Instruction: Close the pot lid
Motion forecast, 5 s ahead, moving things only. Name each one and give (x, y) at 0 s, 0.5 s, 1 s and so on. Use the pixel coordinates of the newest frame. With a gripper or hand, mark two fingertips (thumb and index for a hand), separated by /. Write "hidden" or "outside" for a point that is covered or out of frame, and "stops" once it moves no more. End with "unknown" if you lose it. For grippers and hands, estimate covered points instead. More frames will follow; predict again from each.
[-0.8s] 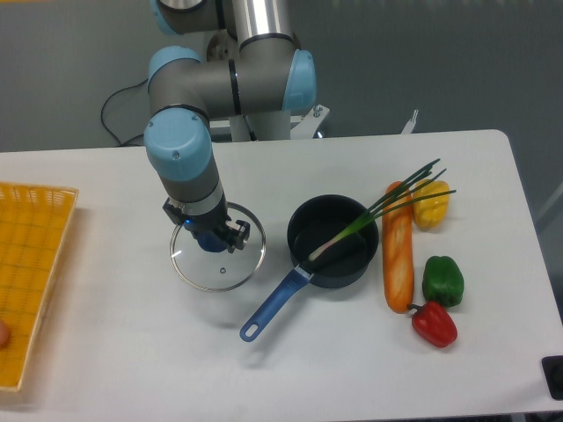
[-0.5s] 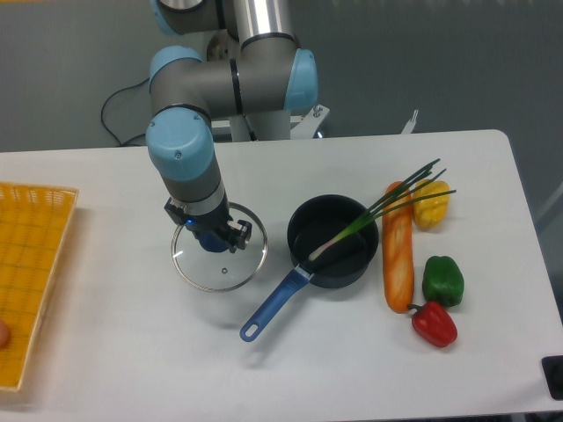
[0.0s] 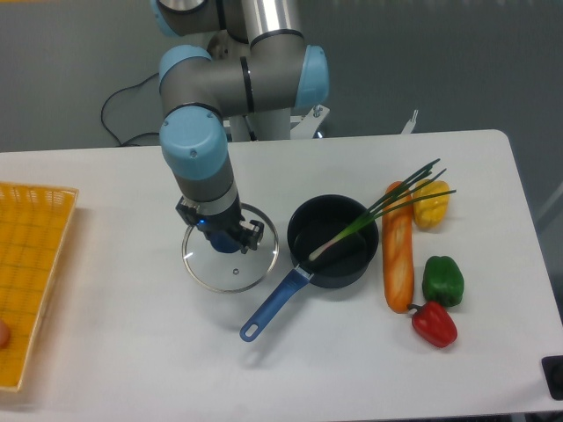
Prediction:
glass lid with blue knob: (230, 248) (254, 241) (281, 236) (309, 233) (326, 230) (335, 229) stops
gripper: (241, 248)/(214, 238) (263, 237)/(236, 225) (296, 235)/(269, 223) (324, 233)/(297, 220) (340, 229)/(314, 216) (351, 225)/(327, 211) (353, 228)/(328, 214) (353, 230)/(328, 216) (353, 232)/(327, 219) (350, 233)/(324, 219) (348, 232)/(322, 218)

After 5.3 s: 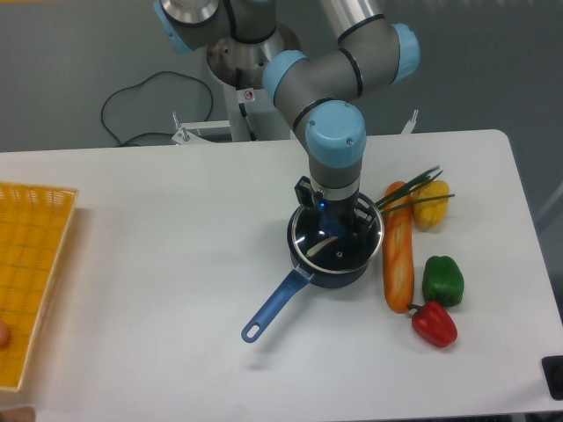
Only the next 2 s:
glass lid with blue knob: (337, 233) (337, 233) (337, 233) (317, 236) (248, 246)
dark pot with blue handle: (325, 250) (325, 250) (325, 250) (304, 255) (237, 268)
green onion: (384, 207) (384, 208) (384, 209) (362, 210) (289, 215)
human hand: (33, 411)/(31, 419) (177, 376)/(167, 383) (281, 342)/(274, 344) (235, 323)/(264, 314) (176, 350)/(207, 335)
gripper: (350, 234)/(319, 217) (355, 235)/(314, 213) (372, 233)/(329, 212) (393, 234)/(350, 208) (448, 216)/(408, 186)

